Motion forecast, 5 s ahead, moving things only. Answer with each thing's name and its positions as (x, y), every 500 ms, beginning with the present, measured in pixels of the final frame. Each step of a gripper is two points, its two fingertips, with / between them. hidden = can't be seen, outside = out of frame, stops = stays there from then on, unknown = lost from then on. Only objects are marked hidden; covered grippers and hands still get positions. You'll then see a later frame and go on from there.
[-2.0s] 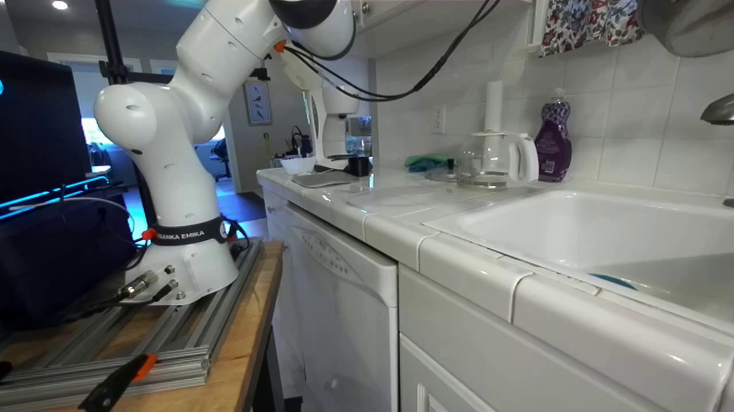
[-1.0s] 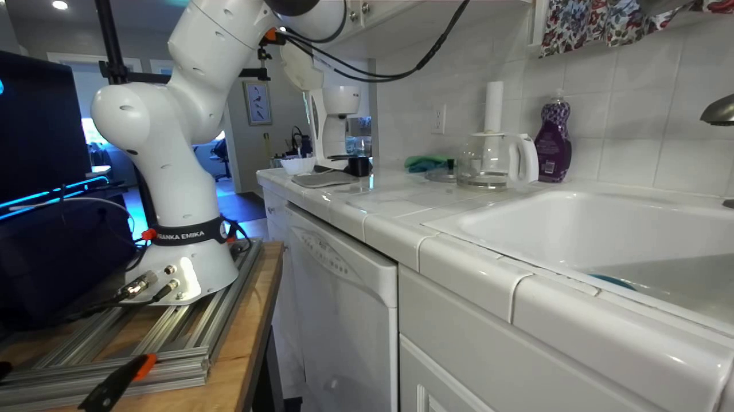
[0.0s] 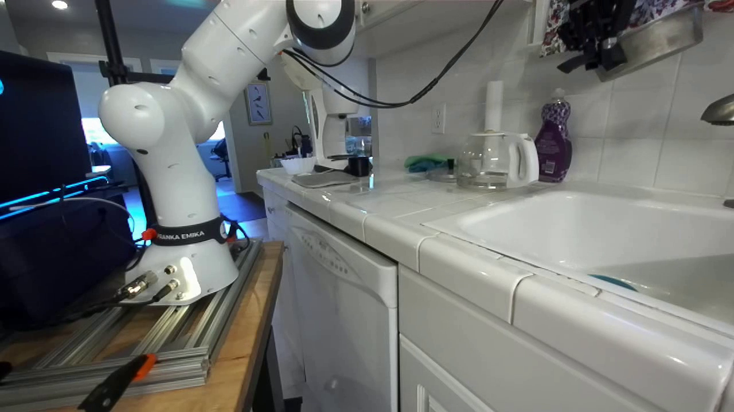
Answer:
steel saucepan with black handle: (642, 44) (639, 49) (627, 61) (621, 67) (608, 78) (587, 87) (596, 68) (590, 58) (591, 40) (580, 39) (567, 40)
gripper: (606, 64)/(594, 69) (606, 68)/(595, 72) (590, 80)/(580, 82) (577, 87)/(567, 88) (566, 98)/(557, 99) (545, 100)/(539, 100) (549, 82)/(544, 83) (539, 72)/(534, 73) (535, 52)/(530, 54) (529, 48)/(524, 49) (523, 50)/(519, 52)

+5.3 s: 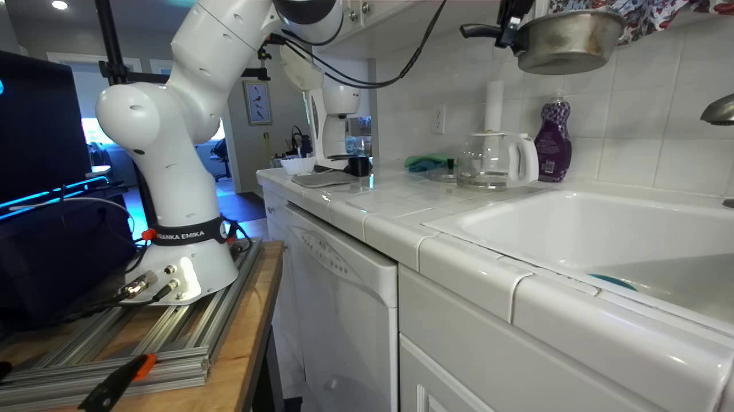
steel saucepan with black handle: (561, 41) (555, 43) (549, 45) (547, 47) (566, 37) (594, 26) (619, 21) (642, 17) (667, 15) (697, 28) (714, 74)
gripper: (505, 44)/(501, 47) (491, 24)/(488, 28) (493, 44)/(489, 47) (493, 45)/(489, 48) (509, 33)/(502, 37) (530, 22)/(522, 27) (538, 26)/(530, 31) (540, 32)/(532, 36) (563, 9)/(559, 11) (620, 7)/(622, 8) (656, 100)/(666, 97)

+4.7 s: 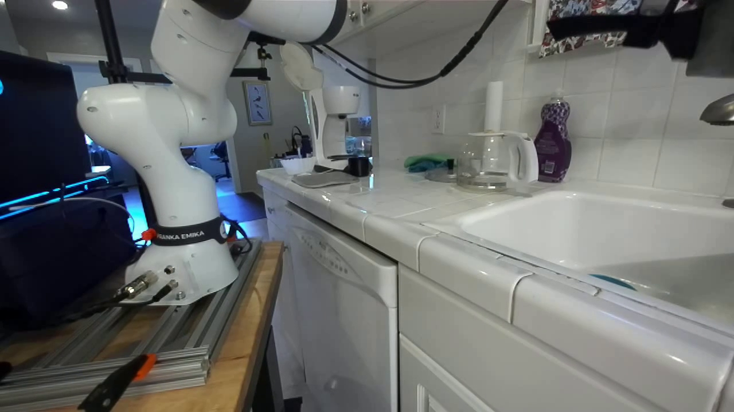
steel saucepan with black handle: (711, 34) (716, 109) (723, 137) (723, 181) (723, 229) (720, 231) (717, 232) (717, 238) (717, 243) (717, 249) (718, 260)
gripper: (637, 51)/(642, 50) (675, 131)/(689, 127) (687, 159)/(707, 156) (678, 198)/(698, 195) (668, 239)/(688, 238) (700, 249)/(720, 248) (721, 266)/outside (723, 282)/outside outside outside outside

